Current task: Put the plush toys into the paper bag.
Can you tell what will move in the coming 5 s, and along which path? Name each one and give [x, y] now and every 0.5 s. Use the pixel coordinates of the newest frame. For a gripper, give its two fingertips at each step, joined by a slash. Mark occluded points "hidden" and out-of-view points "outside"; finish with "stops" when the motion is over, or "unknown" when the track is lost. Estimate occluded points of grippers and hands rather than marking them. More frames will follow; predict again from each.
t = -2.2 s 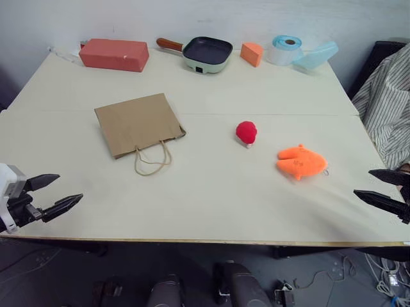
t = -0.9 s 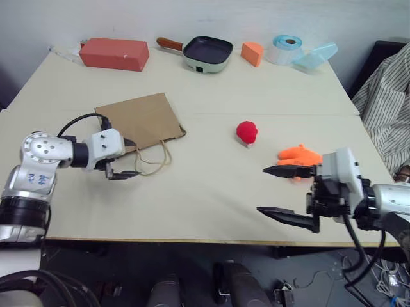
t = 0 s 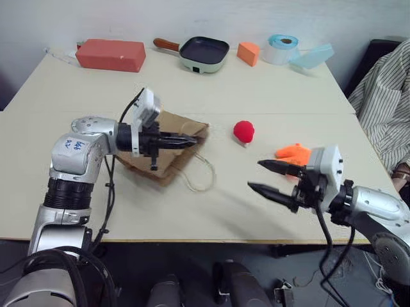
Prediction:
brown paper bag: [163, 147] [189, 160] [198, 170] [196, 174] [191, 170] [192, 167] [197, 165] [201, 161] [201, 159] stops
orange plush fish: [299, 161] [296, 158] [295, 158] [293, 157] [291, 157] [291, 157] [294, 158] [298, 160] [298, 160] [300, 159] [261, 157]
left gripper: [197, 140]/[197, 143] [220, 132]/[220, 134] [231, 128]/[231, 130] [239, 138]/[239, 141] [238, 129]/[238, 132] [232, 108]/[232, 110] [225, 113]/[225, 115] [224, 118]/[224, 120] [225, 119]/[225, 122] [225, 117]/[225, 120] [225, 113]/[225, 116]
right gripper: [258, 162]/[247, 183] [214, 161]/[214, 164] [197, 178]/[197, 181] [184, 181]/[184, 184] [173, 175]/[174, 181] [168, 170]/[170, 179] [171, 170]/[173, 177] [216, 169]/[216, 172] [290, 156]/[281, 173] [309, 152]/[301, 168] [265, 156]/[264, 163]

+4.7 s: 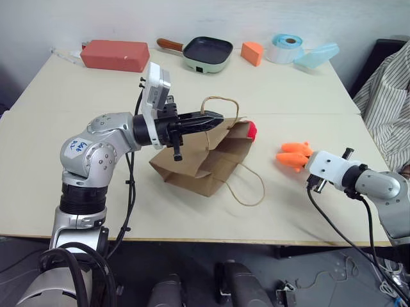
brown paper bag: [203, 159] [202, 158] [179, 160] [174, 156] [167, 156] [167, 155] [169, 153] [176, 153] [186, 149] [198, 146] [202, 148]
orange plush fish: [301, 158] [234, 157] hidden [174, 157] [168, 159] [169, 158] [172, 156] [183, 157] [182, 154] [190, 151] [193, 153]
red plush toy: [247, 132] [244, 132] [240, 131] [243, 132] [234, 128] [228, 129] [223, 133] [204, 142] [176, 140] [182, 138] [184, 143]
left gripper: [224, 116]/[224, 119] [227, 111]/[227, 113] [205, 121]/[205, 124] [193, 121]/[193, 124] [195, 121]/[195, 123] [195, 114]/[195, 117] [195, 106]/[195, 108] [197, 96]/[197, 98] [197, 104]/[198, 107] [201, 104]/[201, 106] [205, 101]/[205, 103]
right gripper: [304, 155]/[301, 163] [240, 157]/[239, 164] [186, 155]/[186, 162] [230, 136]/[220, 158] [235, 125]/[223, 140] [231, 130]/[222, 140] [228, 139]/[224, 145] [211, 148]/[210, 152] [170, 143]/[168, 161] [195, 148]/[189, 177] [223, 183]/[213, 205]

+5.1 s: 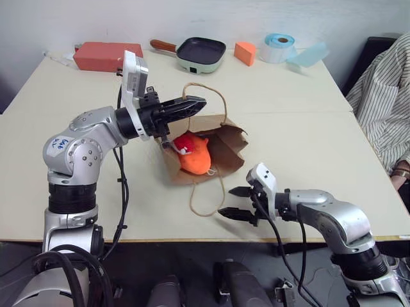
brown paper bag: [202, 149] [201, 147] [202, 146] [202, 146] [202, 146] [212, 155] [221, 157] [222, 160] [229, 157] [227, 155] [228, 152]
orange plush fish: [193, 153] [192, 153] [193, 152] [193, 152] [193, 152] [211, 160] [224, 164] [225, 162] [230, 162] hidden hidden
red plush toy: [184, 144] [182, 144] [183, 144] [183, 144] [183, 144] [196, 157] [206, 162] [206, 162] [211, 161] hidden hidden
left gripper: [206, 100]/[206, 103] [205, 98]/[205, 100] [203, 99]/[204, 102] [204, 100]/[205, 103] [204, 99]/[204, 102] [212, 98]/[212, 101] [218, 100]/[219, 103] [193, 96]/[201, 113] [169, 141]/[181, 168] [188, 145]/[197, 172] [202, 139]/[213, 163]
right gripper: [228, 191]/[217, 211] [217, 190]/[207, 202] [222, 185]/[219, 199] [204, 193]/[208, 219] [204, 210]/[205, 212] [217, 168]/[217, 171] [222, 146]/[222, 148] [232, 118]/[227, 146] [260, 165]/[258, 187] [209, 168]/[209, 171] [209, 169]/[209, 171]

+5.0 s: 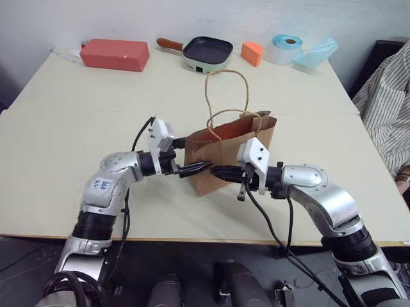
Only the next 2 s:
brown paper bag: [228, 152] [234, 155] [238, 167] [229, 181] [225, 185]
left gripper: [202, 139]/[213, 163] [205, 149]/[212, 166] [206, 158]/[207, 161] [191, 163]/[193, 172] [174, 166]/[174, 178]
right gripper: [209, 169]/[209, 171] [229, 166]/[229, 168] [275, 168]/[275, 170] [301, 165]/[298, 195] [311, 163]/[309, 204]

